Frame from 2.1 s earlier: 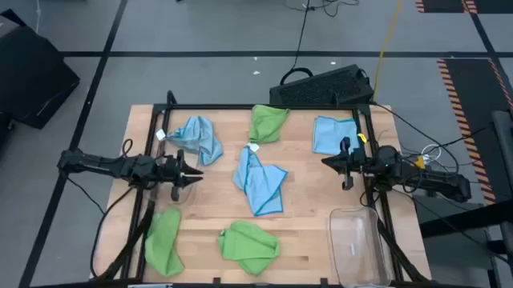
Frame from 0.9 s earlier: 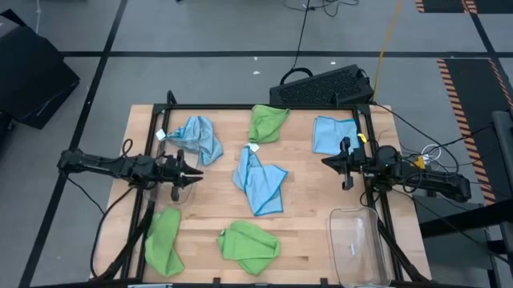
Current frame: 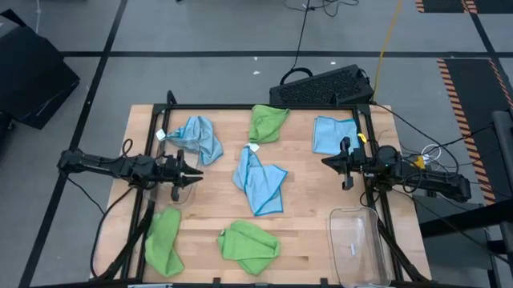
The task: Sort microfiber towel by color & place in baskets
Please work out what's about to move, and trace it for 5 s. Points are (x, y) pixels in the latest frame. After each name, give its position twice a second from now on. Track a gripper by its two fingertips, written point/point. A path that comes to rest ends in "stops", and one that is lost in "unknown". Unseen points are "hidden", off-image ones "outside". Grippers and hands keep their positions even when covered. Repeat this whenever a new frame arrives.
blue microfiber towel: (260, 182) (260, 182) (260, 182) (260, 182) (260, 182) (260, 182) (260, 182) (265, 183) (278, 180) (287, 170) (289, 157)
robot's left gripper: (204, 175)/(204, 179) (204, 175)/(204, 179) (204, 175)/(204, 179) (204, 175)/(204, 179) (204, 175)/(204, 179) (204, 175)/(204, 179) (204, 175)/(204, 179) (198, 156)/(198, 161) (174, 133)/(172, 137) (223, 130)/(223, 134) (264, 141)/(268, 147)
robot's right gripper: (322, 160)/(322, 160) (324, 160)/(324, 160) (304, 153)/(304, 153) (282, 174)/(282, 174) (285, 181)/(283, 174) (287, 180)/(284, 173) (283, 177)/(281, 174) (286, 171)/(286, 171) (292, 157)/(292, 157) (292, 136)/(292, 136) (293, 116)/(293, 116)

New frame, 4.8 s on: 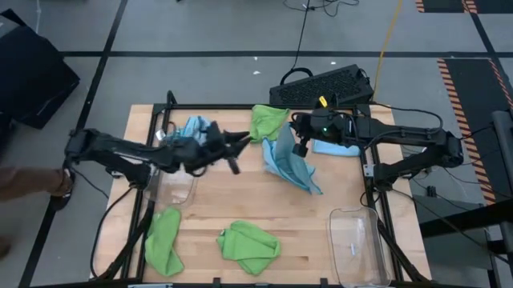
blue microfiber towel: (289, 162) (289, 150) (290, 149) (290, 146) (288, 139) (287, 138) (279, 141) (278, 157) (261, 186) (255, 144) (251, 134)
robot's left gripper: (252, 133)/(255, 138) (279, 149)/(287, 163) (286, 153)/(296, 162) (286, 149)/(295, 158) (289, 157)/(295, 166) (283, 152)/(283, 152) (262, 129)/(262, 129) (254, 169)/(254, 169) (238, 190)/(238, 190) (231, 156)/(231, 156) (222, 143)/(222, 143)
robot's right gripper: (289, 122)/(289, 122) (293, 107)/(293, 107) (293, 108)/(293, 108) (290, 107)/(290, 107) (296, 96)/(296, 96) (296, 96)/(296, 96) (300, 87)/(300, 87) (293, 114)/(293, 114) (291, 130)/(291, 130) (286, 87)/(286, 87) (292, 102)/(292, 102)

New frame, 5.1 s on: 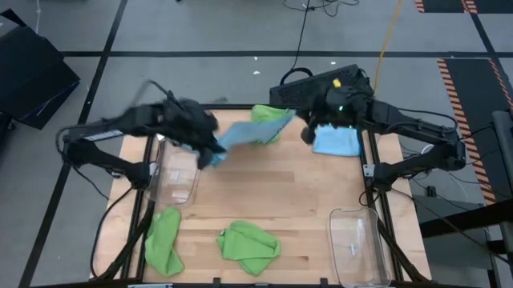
blue microfiber towel: (250, 134) (265, 174) (269, 191) (265, 195) (261, 196) (261, 194) stops
robot's left gripper: (229, 154)/(229, 155) (239, 212)/(239, 213) (242, 234)/(242, 235) (241, 233)/(242, 234) (221, 206)/(221, 207) (231, 193)/(231, 193) (227, 196)/(227, 196) (223, 196)/(223, 196) (217, 194)/(222, 200) (221, 180)/(227, 184) (223, 177)/(231, 180)
robot's right gripper: (294, 115)/(294, 115) (317, 167)/(317, 167) (330, 196)/(330, 196) (317, 197)/(317, 197) (300, 187)/(300, 186) (297, 170)/(297, 170) (290, 164)/(290, 164) (286, 164)/(286, 160) (288, 166)/(287, 158) (282, 184)/(280, 177) (283, 193)/(281, 186)

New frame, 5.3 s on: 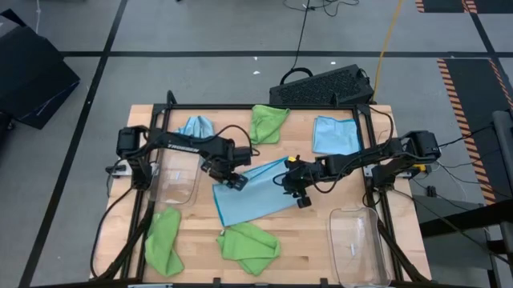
blue microfiber towel: (259, 192) (259, 192) (258, 192) (256, 190) (257, 190) (259, 190) (261, 189) (261, 189) (261, 189) (261, 188) (272, 174)
robot's left gripper: (223, 183)/(231, 188) (226, 186)/(227, 186) (219, 182)/(219, 182) (223, 174)/(223, 174) (218, 176)/(223, 178) (229, 197)/(235, 201) (220, 204)/(225, 207) (220, 206)/(225, 208) (229, 202)/(233, 204) (233, 195)/(236, 200) (225, 186)/(228, 191)
robot's right gripper: (283, 193)/(281, 186) (283, 193)/(281, 186) (283, 189)/(281, 182) (282, 185)/(280, 178) (282, 166)/(282, 160) (272, 161)/(273, 154) (278, 163)/(278, 157) (297, 157)/(297, 150) (288, 173)/(286, 166) (286, 197)/(285, 190) (297, 162)/(296, 155)

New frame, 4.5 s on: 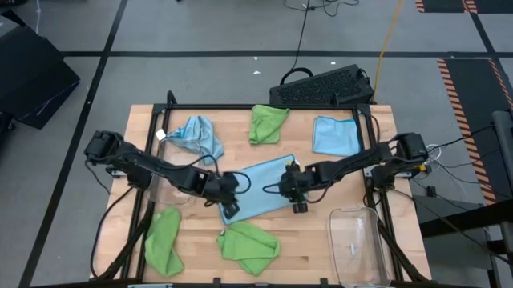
blue microfiber towel: (261, 188) (272, 174) (272, 174) (277, 170) (276, 171) (279, 177) (286, 182) (303, 180) (307, 178) (299, 184) (295, 186)
robot's left gripper: (233, 195)/(236, 200) (225, 186)/(228, 191) (224, 184)/(226, 190) (226, 185)/(227, 191) (226, 183)/(228, 189) (224, 189)/(226, 195) (231, 198)/(232, 203) (230, 198)/(232, 204) (231, 189)/(234, 194) (227, 186)/(230, 191) (234, 179)/(238, 183)
robot's right gripper: (286, 197)/(285, 190) (297, 162)/(296, 155) (265, 187)/(265, 180) (292, 196)/(290, 189) (273, 198)/(271, 191) (299, 215)/(297, 208) (275, 200)/(275, 193) (307, 196)/(305, 189) (291, 160)/(293, 153) (282, 165)/(283, 160) (248, 160)/(249, 155)

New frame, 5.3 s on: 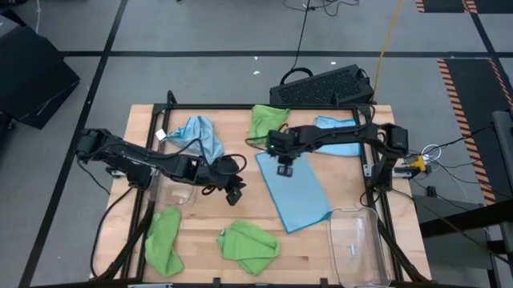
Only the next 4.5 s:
blue microfiber towel: (293, 186) (292, 183) (291, 177) (285, 177) (271, 178) (246, 186) (246, 186) (254, 181) (260, 178) (260, 178)
green microfiber towel: (267, 123) (267, 123) (267, 123) (267, 123) (265, 123) (256, 126) stops
robot's left gripper: (243, 180)/(246, 185) (249, 180)/(252, 185) (270, 158)/(273, 161) (271, 171)/(274, 175) (239, 173)/(242, 177) (235, 175)/(238, 180) (234, 195)/(237, 200) (230, 196)/(233, 202) (237, 194)/(240, 204) (243, 183)/(247, 193)
robot's right gripper: (282, 157)/(283, 153) (290, 144)/(291, 140) (281, 151)/(280, 143) (299, 192)/(295, 185) (283, 209)/(278, 201) (287, 219)/(281, 211) (275, 217)/(270, 209) (271, 192)/(270, 184) (282, 183)/(279, 175) (296, 199)/(291, 192)

